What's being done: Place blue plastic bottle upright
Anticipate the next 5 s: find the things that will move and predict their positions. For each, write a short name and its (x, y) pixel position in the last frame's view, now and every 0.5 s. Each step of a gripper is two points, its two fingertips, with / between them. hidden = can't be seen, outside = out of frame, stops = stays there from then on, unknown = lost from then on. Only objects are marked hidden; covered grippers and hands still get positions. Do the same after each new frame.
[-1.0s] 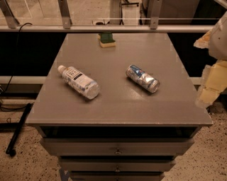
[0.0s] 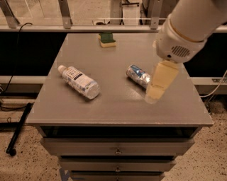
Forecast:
clear plastic bottle with white cap: (79, 82) (79, 82) (79, 82) (79, 82) (79, 82) (79, 82) (79, 82) (79, 78) (79, 74) (74, 62) (71, 51)
robot gripper with yellow fingers: (150, 101)/(154, 45) (115, 96)/(124, 47) (86, 94)/(99, 49) (70, 93)/(90, 52) (60, 92)/(87, 55) (57, 92)/(86, 59) (60, 90)/(84, 64) (63, 83)/(81, 63) (66, 75)/(77, 63) (61, 63)/(70, 51) (56, 50)/(65, 40)

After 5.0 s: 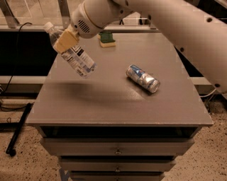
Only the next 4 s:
clear plastic bottle with white cap: (71, 51) (72, 49) (77, 52) (78, 56) (79, 63) (79, 69) (79, 74) (85, 73) (82, 73)
robot gripper with yellow fingers: (56, 50)/(65, 40) (58, 47)/(65, 36) (65, 52)/(71, 39) (67, 57)/(73, 42) (69, 64)/(74, 49) (70, 71)/(75, 56) (71, 75)/(76, 59) (72, 81)/(84, 54) (79, 95)/(98, 49)

